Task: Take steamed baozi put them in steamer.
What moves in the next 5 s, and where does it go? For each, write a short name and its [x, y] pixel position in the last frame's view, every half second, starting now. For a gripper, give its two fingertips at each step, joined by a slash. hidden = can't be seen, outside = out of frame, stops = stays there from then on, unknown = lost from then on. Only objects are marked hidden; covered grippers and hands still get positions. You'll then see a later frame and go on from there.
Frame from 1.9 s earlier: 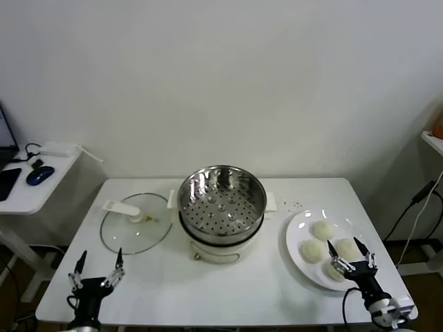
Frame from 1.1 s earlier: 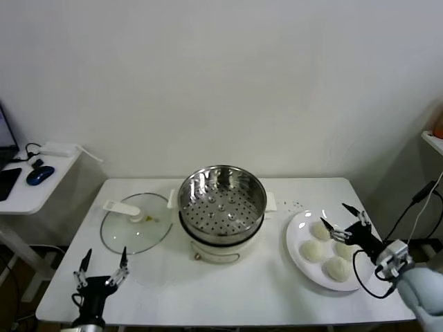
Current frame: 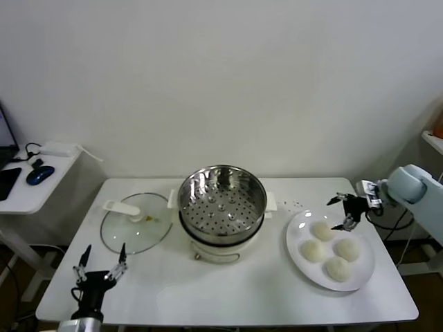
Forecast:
white baozi: [323, 230] [323, 230] [323, 230] [323, 230] [322, 230] [319, 221] [314, 200] [280, 190] [245, 179] [223, 177] [223, 184]
robot's left gripper: [90, 241]/[123, 239] [89, 241]/[122, 239] [88, 242]/[122, 240] [88, 241]/[121, 239] [87, 242]/[121, 240] [86, 243]/[120, 241] [86, 243]/[120, 240] [83, 245]/[117, 242] [80, 245]/[114, 241] [79, 248]/[113, 245] [75, 254]/[109, 250]
robot's right gripper: [329, 209]/[333, 232] [323, 212]/[330, 234] [320, 216]/[327, 237] [320, 218]/[328, 240] [320, 220]/[325, 237] [320, 214]/[326, 231] [299, 182]/[310, 200] [258, 154]/[275, 170] [219, 162]/[240, 171] [212, 176]/[233, 181] [213, 183]/[233, 186]

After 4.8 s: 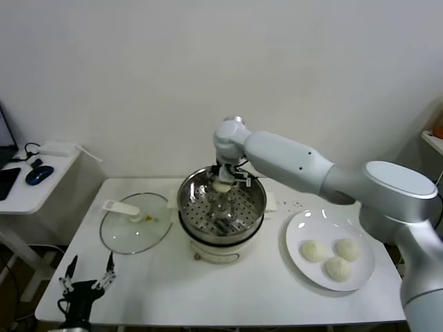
white baozi: [313, 250] [313, 250] [313, 250] [313, 250] [313, 250] [313, 250] [313, 250] [313, 250] [313, 250] [312, 250] [309, 241]
robot's right gripper: [212, 181]/[233, 185] [213, 185]/[234, 189] [212, 183]/[236, 188] [234, 167]/[258, 179] [284, 166]/[298, 190] [314, 205]/[322, 230] [314, 230]/[322, 255] [313, 236]/[321, 261] [312, 238]/[319, 262] [311, 240]/[317, 260] [309, 231]/[315, 252]

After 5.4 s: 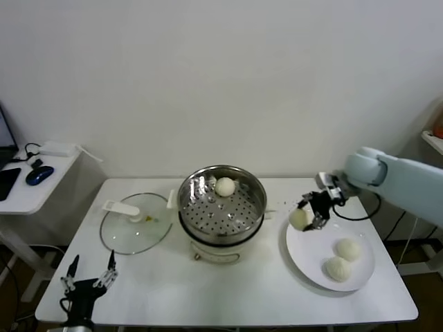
white baozi: [300, 219] [266, 185] [226, 181] [205, 194] [201, 203] [199, 207] stops
robot's left gripper: [78, 251]/[112, 246] [78, 250]/[113, 245] [75, 250]/[111, 245] [78, 249]/[113, 245] [79, 250]/[114, 245] [79, 251]/[114, 246] [77, 251]/[113, 246] [77, 250]/[112, 245] [74, 254]/[110, 250] [74, 257]/[110, 252] [74, 260]/[110, 255]
robot's right gripper: [295, 201]/[301, 222] [260, 168]/[264, 190] [218, 172]/[222, 192] [202, 186]/[207, 205] [199, 195]/[203, 213] [198, 195]/[203, 216] [203, 190]/[210, 212] [250, 174]/[261, 197] [313, 197]/[328, 222] [337, 237]/[351, 264] [341, 249]/[354, 275]

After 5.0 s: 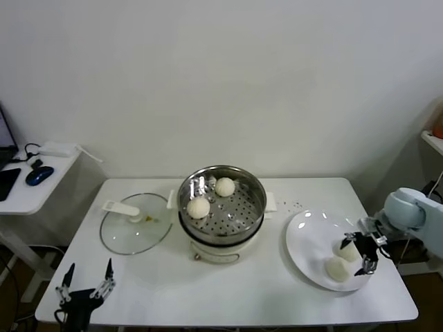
white baozi: [338, 268] [338, 268] [338, 268] [336, 263] [334, 258] [305, 227] [262, 198] [238, 200] [230, 213] [227, 222] [226, 225]
robot's left gripper: [74, 260]/[110, 255] [74, 261]/[109, 256] [74, 261]/[110, 255] [74, 261]/[110, 256] [74, 261]/[110, 256] [81, 257]/[116, 253] [83, 253]/[118, 250] [83, 256]/[118, 253] [83, 259]/[118, 256] stops
robot's right gripper: [341, 249]/[354, 275] [335, 253]/[347, 279] [333, 255]/[344, 281] [332, 257]/[341, 278] [327, 246]/[337, 267] [298, 210]/[313, 231] [250, 189]/[271, 204] [225, 194]/[249, 200] [217, 213]/[240, 213] [215, 222]/[238, 220] [213, 225]/[239, 223]

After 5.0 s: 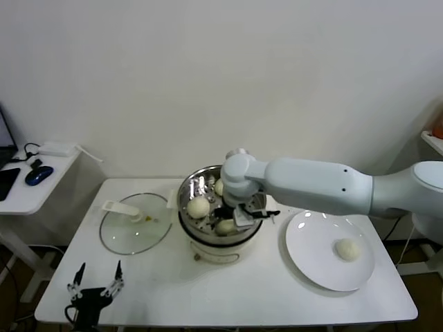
white baozi: [347, 249] [347, 249] [347, 249] [347, 249] [347, 249] [347, 249] [347, 249] [347, 249] [347, 249] [345, 242] [329, 215]
robot's left gripper: [85, 259]/[119, 257] [85, 259]/[119, 256] [86, 254]/[121, 251] [93, 249]/[127, 247] [98, 247]/[131, 245] [98, 249]/[132, 247] [94, 251]/[128, 249] [94, 250]/[127, 248] stops
robot's right gripper: [213, 225]/[239, 223] [214, 219]/[241, 217] [236, 188]/[264, 195] [283, 171]/[299, 194] [330, 201]/[340, 226] [355, 225]/[365, 251] [351, 233]/[360, 257] [344, 235]/[352, 259] [344, 238]/[352, 260] [344, 236]/[350, 256] [327, 210]/[333, 229]

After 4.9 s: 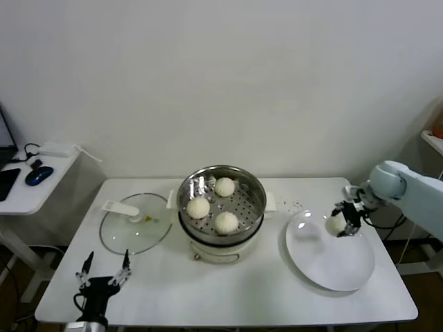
white baozi: [336, 224] [299, 187] [263, 179] [250, 190] [246, 199] [246, 203] stops
robot's right gripper: [333, 217]/[339, 237] [296, 175]/[302, 195] [259, 169]/[265, 189] [247, 181]/[253, 200] [244, 191]/[249, 209] [243, 192]/[249, 213] [243, 188]/[249, 210] [250, 175]/[256, 199] [265, 165]/[265, 190] [282, 146]/[268, 169] [307, 156]/[284, 171]

